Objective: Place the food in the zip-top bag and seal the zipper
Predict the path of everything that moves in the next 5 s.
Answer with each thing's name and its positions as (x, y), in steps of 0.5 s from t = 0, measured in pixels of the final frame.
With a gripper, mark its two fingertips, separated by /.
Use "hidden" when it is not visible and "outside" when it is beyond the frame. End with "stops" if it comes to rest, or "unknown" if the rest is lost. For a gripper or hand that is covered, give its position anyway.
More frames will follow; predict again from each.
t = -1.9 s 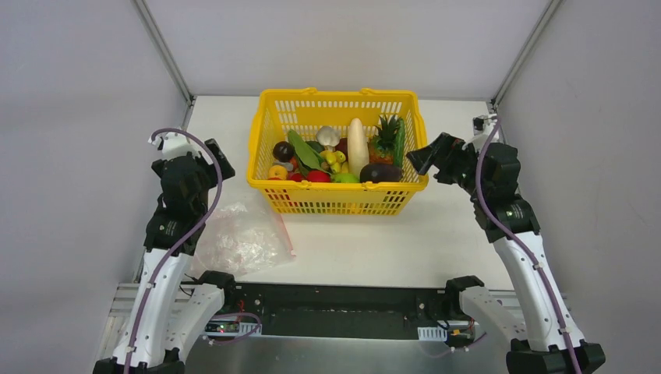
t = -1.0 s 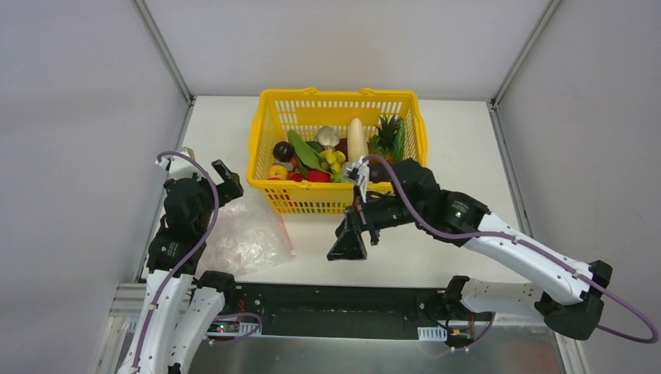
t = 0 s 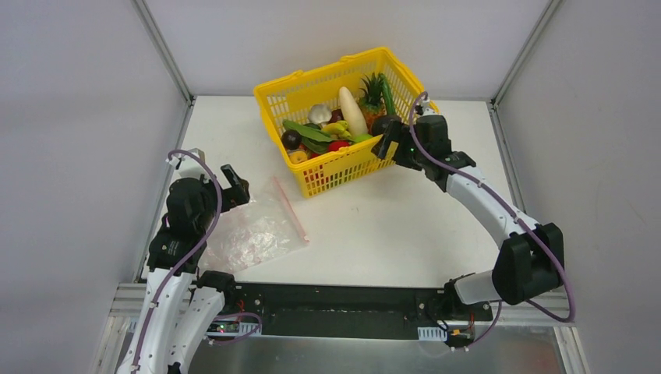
clear zip-top bag with pink zipper: (254, 230) (254, 230) (254, 230) (254, 230) (251, 232) (258, 238) (266, 244) (271, 248) (272, 247) (274, 243) (283, 238)
robot's left gripper: (214, 189)/(245, 181) (229, 199)/(257, 191) (231, 210)/(258, 199) (231, 209)/(257, 198) (230, 208)/(257, 197) (248, 211)/(272, 204) (282, 226)/(306, 224) (291, 226)/(299, 226) (299, 227)/(299, 227) (313, 222)/(313, 222) (315, 222)/(315, 222)
robot's right gripper: (374, 149)/(399, 157) (366, 173)/(380, 180) (319, 226)/(331, 229) (294, 224)/(306, 225) (293, 232)/(295, 232) (302, 241)/(302, 241) (310, 257)/(310, 257) (313, 258)/(313, 258) (313, 257)/(323, 251) (321, 234)/(332, 235) (321, 237)/(324, 237)

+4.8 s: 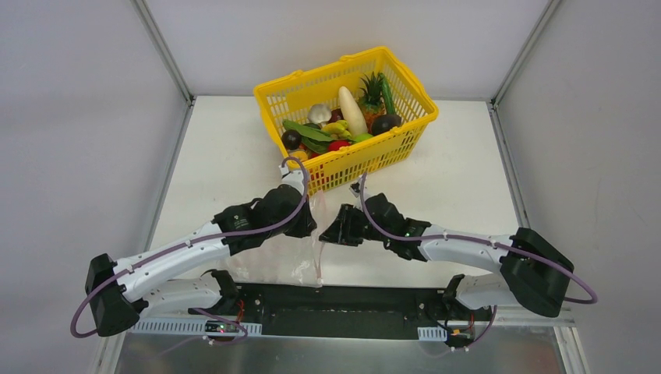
yellow plastic basket: (346, 121) (346, 121) (346, 121) (346, 121) (346, 121) (346, 121) (341, 126) (319, 142) (311, 147) stops
clear zip-top bag with pink zipper: (276, 243) (297, 227) (336, 213) (388, 195) (429, 179) (438, 187) (431, 191) stops
toy pineapple: (372, 101) (372, 101) (372, 101) (372, 101) (372, 101) (372, 101) (365, 104) (348, 118) (342, 123) stops
robot's left gripper: (315, 223)/(315, 223) (311, 222)/(311, 222) (321, 208)/(321, 208) (355, 182)/(361, 185) (325, 146)/(357, 164) (287, 141)/(317, 154) (288, 151)/(317, 161) (254, 172)/(286, 174) (275, 136)/(308, 142) (323, 126)/(349, 129) (333, 110)/(351, 111)
robot's right gripper: (320, 237)/(325, 237) (333, 230)/(333, 230) (381, 216)/(381, 216) (426, 196)/(426, 196) (468, 170)/(468, 170) (419, 187)/(419, 187) (421, 188)/(421, 188) (423, 188)/(423, 188) (426, 189)/(426, 189) (420, 190)/(420, 190) (416, 192)/(416, 192)

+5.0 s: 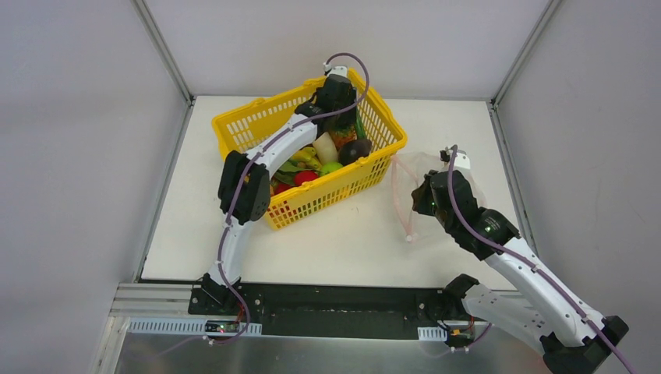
clear zip-top bag with pink zipper: (435, 194) (435, 197) (434, 196) (432, 194) (428, 199) (424, 205) (421, 213) (417, 218) (419, 220) (418, 221) (413, 228)
toy pineapple: (342, 124) (340, 122) (335, 119) (329, 115) (345, 146) (367, 189) (371, 192) (371, 190) (369, 194) (367, 195) (366, 200)
robot's left gripper: (333, 113)/(351, 114) (336, 118)/(338, 118) (327, 106)/(329, 106) (315, 108)/(316, 108) (339, 154)/(340, 155) (354, 192)/(355, 193) (354, 188)/(354, 189) (350, 182)/(351, 182) (345, 186)/(346, 186) (354, 190)/(355, 190) (361, 194)/(362, 195)
robot's right gripper: (416, 192)/(416, 192) (414, 195)/(414, 195) (414, 195)/(414, 195) (414, 193)/(414, 193) (412, 193)/(412, 193) (405, 202)/(405, 202) (402, 206)/(402, 206) (403, 204)/(403, 204) (402, 200)/(402, 200) (392, 201)/(392, 201) (384, 205)/(384, 205)

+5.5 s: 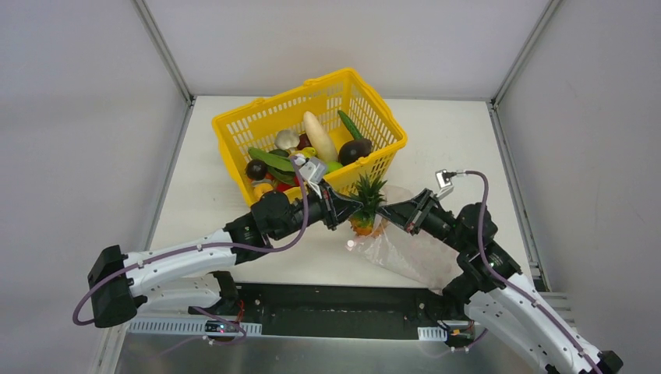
clear zip-top bag with pink zipper: (407, 238) (374, 233) (394, 233) (398, 223) (402, 220) (413, 222) (424, 223) (426, 223) (424, 223) (418, 218) (417, 219)
toy pineapple: (366, 208) (343, 203) (355, 216) (337, 217) (330, 232) (341, 243) (344, 237) (345, 228) stops
robot's left gripper: (362, 201)/(362, 202) (333, 195)/(333, 195) (353, 215)/(354, 215) (327, 207)/(328, 207) (324, 223)/(324, 223) (344, 232)/(344, 233) (348, 220)/(368, 234) (366, 208)/(385, 219) (376, 211)/(389, 219) (369, 212)/(369, 213) (347, 204)/(347, 204)
robot's right gripper: (376, 208)/(376, 208) (358, 199)/(358, 199) (369, 221)/(369, 221) (371, 214)/(371, 214) (379, 216)/(379, 216) (388, 219)/(388, 219) (400, 220)/(400, 220) (400, 216)/(400, 216) (397, 217)/(397, 217) (401, 216)/(401, 216) (407, 215)/(407, 215)

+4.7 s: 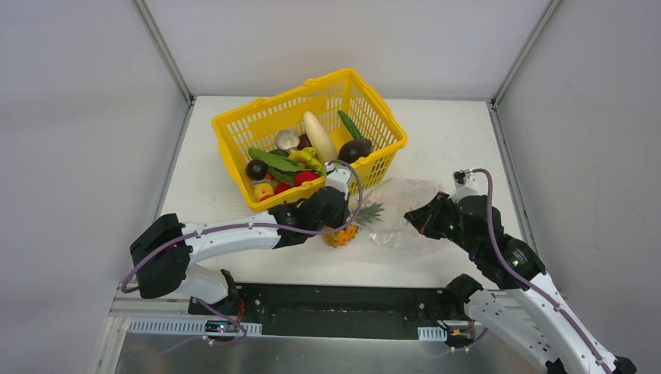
clear zip-top bag with pink zipper: (415, 215) (418, 223) (420, 223) (420, 222) (422, 221) (431, 217) (426, 218) (425, 222) (424, 232) (421, 230) (418, 225)
toy pineapple: (349, 226) (349, 226) (350, 224) (353, 223) (355, 222) (350, 218) (345, 221) (362, 227) (365, 224) (359, 224) (356, 222)
robot's left gripper: (347, 209)/(348, 209) (345, 203)/(362, 211) (329, 205)/(351, 227) (328, 215)/(347, 240) (331, 220)/(344, 236) (322, 215)/(338, 234) (316, 216)/(332, 234) (334, 224)/(349, 243) (343, 219)/(358, 238) (326, 220)/(341, 240) (324, 217)/(340, 239)
robot's right gripper: (407, 214)/(407, 214) (403, 215)/(403, 215) (403, 212)/(403, 212) (403, 214)/(403, 214) (404, 213)/(404, 213) (405, 216)/(405, 216) (403, 215)/(403, 215) (401, 215)/(401, 215) (392, 222)/(392, 222) stops

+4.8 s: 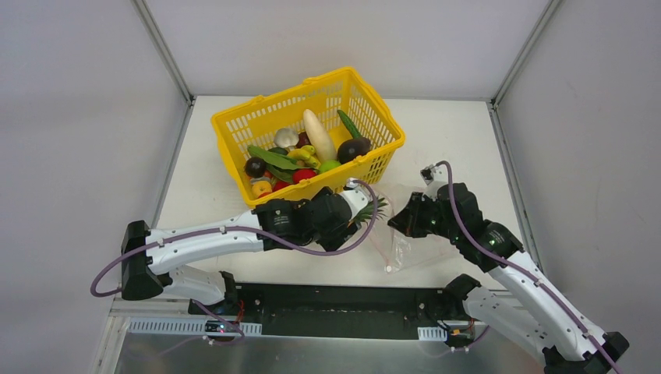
clear zip-top bag with pink zipper: (418, 226) (418, 223) (417, 232) (419, 238) (422, 240) (425, 226) (423, 217) (418, 214) (419, 218) (423, 215) (426, 211)
toy pineapple: (355, 219) (357, 226) (359, 225) (367, 229) (371, 228) (369, 220) (367, 217) (363, 215) (364, 215) (371, 217) (372, 214)
robot's left gripper: (323, 214)/(339, 234) (327, 222)/(342, 244) (333, 223)/(348, 245) (338, 221)/(352, 242) (340, 227)/(354, 249) (338, 219)/(356, 236) (342, 222)/(362, 232) (340, 218)/(361, 227) (333, 218)/(353, 229) (350, 228)/(369, 231) (349, 222)/(369, 224)
robot's right gripper: (390, 221)/(390, 221) (389, 219)/(389, 219) (385, 223)/(385, 223) (380, 227)/(380, 227) (372, 235)/(372, 235) (371, 232)/(371, 232) (372, 230)/(372, 230) (370, 228)/(370, 228) (372, 226)/(372, 226) (381, 229)/(381, 229) (381, 226)/(381, 226)

